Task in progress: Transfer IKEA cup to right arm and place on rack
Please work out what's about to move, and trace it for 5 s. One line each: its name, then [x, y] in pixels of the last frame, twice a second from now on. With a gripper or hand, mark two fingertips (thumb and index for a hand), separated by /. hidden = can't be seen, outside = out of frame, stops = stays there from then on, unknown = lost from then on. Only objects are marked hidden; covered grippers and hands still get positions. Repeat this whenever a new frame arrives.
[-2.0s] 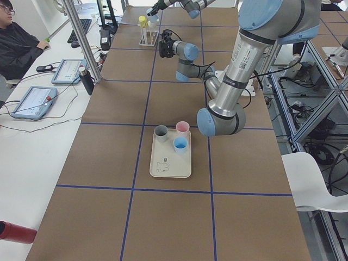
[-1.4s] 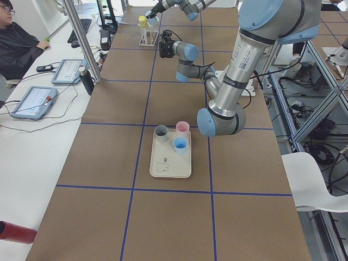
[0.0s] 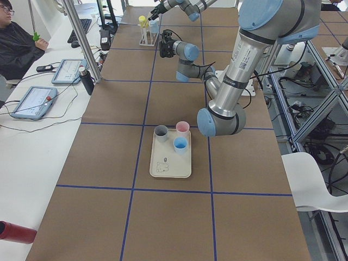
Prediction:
grey cup: [161, 133] [161, 133] [161, 133] [161, 133] [161, 133] [161, 133] [161, 133] [161, 133] [162, 132] [163, 130] [153, 112]
robot's left gripper: [162, 49]/[161, 35] [163, 52]/[162, 37] [164, 72]/[165, 57] [161, 95]/[166, 83] [153, 118]/[160, 106] [150, 136]/[158, 124] [151, 140]/[159, 128] [154, 142]/[161, 131] [156, 141]/[161, 133] [161, 134]/[161, 134] [154, 124]/[154, 124]
robot's right gripper: [149, 20]/[151, 14] [151, 12]/[153, 7] [155, 11]/[157, 9] [154, 15]/[157, 16] [153, 22]/[156, 26] stops

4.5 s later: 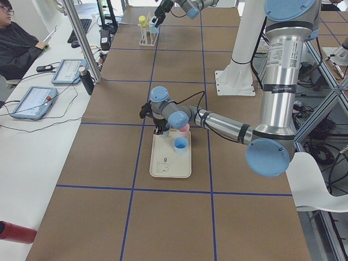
grey cup: [163, 130] [153, 112] [144, 94] [142, 77] [143, 60] [144, 44] [147, 34] [150, 31] [153, 30] [156, 29] [156, 28]
robot's left gripper: [161, 134]/[161, 134] [154, 124]/[154, 124] [142, 97]/[142, 96] [144, 77]/[144, 77] [148, 64]/[148, 63] [148, 50]/[147, 49] [153, 37]/[153, 37] [155, 35]/[154, 35] [158, 34]/[158, 34] [160, 33]/[159, 33] [160, 32]/[160, 32]

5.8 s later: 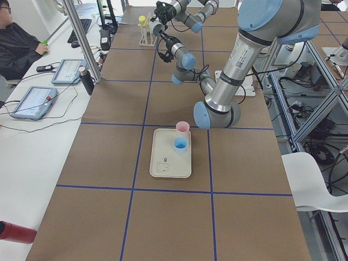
grey cup: [157, 28] [157, 28] [150, 23] [142, 18] [137, 14] [134, 12] [135, 13] [137, 15] [138, 17] [140, 19] [141, 22]
person's right hand: [45, 45]/[48, 48] [45, 45]/[48, 48] [45, 45]/[48, 48] [45, 45]/[48, 48] [46, 45]/[49, 49] [47, 45]/[50, 49] [48, 45]/[52, 49] [50, 46]/[54, 49] stops
robot's left gripper: [161, 32]/[161, 31] [164, 33]/[159, 28] [165, 36]/[157, 28] [164, 39]/[157, 29] [161, 43]/[158, 31] [160, 43]/[157, 29] [160, 45]/[157, 31] [160, 45]/[157, 32] stops
robot's right gripper: [152, 22]/[155, 34] [151, 24]/[154, 33] [147, 19]/[149, 28] [138, 14]/[140, 20] [132, 12]/[135, 12] [129, 9]/[131, 6] [128, 12]/[130, 8] [132, 15]/[133, 11] [135, 17]/[135, 12] [136, 18]/[136, 14] [138, 21]/[138, 17]

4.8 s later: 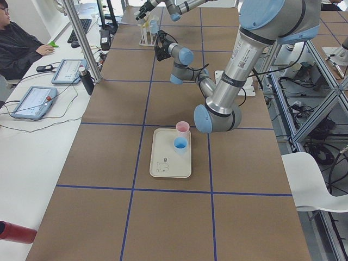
person's left hand: outside outside [15, 21]/[14, 18] [16, 19]/[14, 15] [17, 18]/[16, 13] [18, 20]/[17, 15] [19, 21]/[18, 17] [20, 23]/[19, 19] [20, 24]/[19, 20] [20, 25]/[20, 21] [20, 27]/[21, 22]
robot's left gripper: [160, 48]/[157, 34] [160, 48]/[157, 34] [160, 48]/[158, 34] [161, 48]/[158, 34] [161, 48]/[158, 34] [161, 47]/[158, 34] [158, 48]/[155, 34] [156, 65]/[155, 49] [156, 92]/[159, 76] [164, 119]/[168, 104] [166, 137]/[172, 123]
robot's right gripper: [137, 20]/[137, 16] [138, 22]/[138, 18] [139, 22]/[139, 18] [140, 22]/[140, 17] [140, 21]/[140, 15] [140, 19]/[140, 13] [140, 14]/[139, 8] [143, 9]/[142, 4] [146, 11]/[146, 10] [149, 14]/[150, 16] [152, 18]/[153, 21]

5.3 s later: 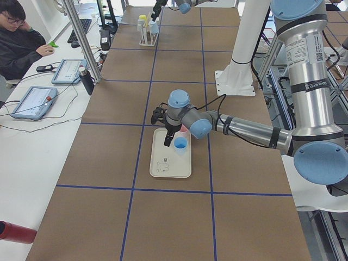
bright blue cup: [181, 145] [181, 145] [181, 145] [181, 145] [181, 145] [179, 145] [176, 145] [174, 145] [158, 119] [142, 92] [134, 65]
person's left hand: [20, 28]/[21, 23] [20, 28]/[21, 23] [20, 28]/[22, 23] [20, 28]/[22, 23] [20, 28]/[22, 23] [20, 27]/[22, 22] [21, 24]/[21, 19] [21, 21]/[21, 15] [25, 20]/[25, 14] [28, 19]/[29, 13] [31, 17]/[31, 12]
robot's left gripper: [167, 145]/[173, 131] [165, 152]/[170, 139] [167, 154]/[172, 140] [172, 154]/[178, 141] [175, 155]/[180, 143] [177, 154]/[180, 146] [179, 149]/[179, 149] [172, 150]/[172, 149] [146, 130]/[146, 129] [136, 97]/[136, 97] [139, 67]/[139, 67]

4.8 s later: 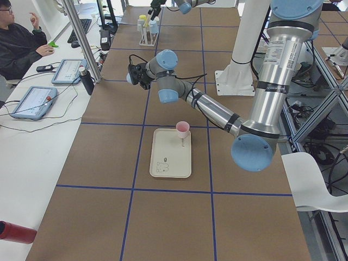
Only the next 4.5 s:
bright blue cup: [133, 78] [137, 53] [142, 36] [147, 28] [152, 24] [154, 24] [156, 24] [157, 23] stops
person's left hand: [30, 18]/[32, 13] [32, 15]/[33, 10] [33, 12]/[36, 7] [32, 11]/[34, 6] [30, 12]/[31, 6] [25, 17]/[25, 11] [20, 22]/[20, 17] [18, 23]/[19, 18] [20, 20]/[20, 15] [21, 18]/[21, 14]
robot's left gripper: [138, 81]/[138, 80] [142, 56]/[142, 55] [146, 42]/[146, 42] [153, 32]/[153, 32] [156, 29]/[156, 29] [159, 28]/[159, 28] [160, 28]/[160, 28] [161, 27]/[161, 27] [164, 23]/[161, 19] [167, 27]/[159, 17]
robot's right gripper: [149, 15]/[152, 21] [148, 15]/[151, 24] [150, 14]/[154, 26] [151, 14]/[155, 26] [152, 15]/[155, 27] [152, 16]/[156, 29] [153, 18]/[156, 30] [153, 18]/[156, 29] [152, 19]/[155, 28] [148, 13]/[150, 23]

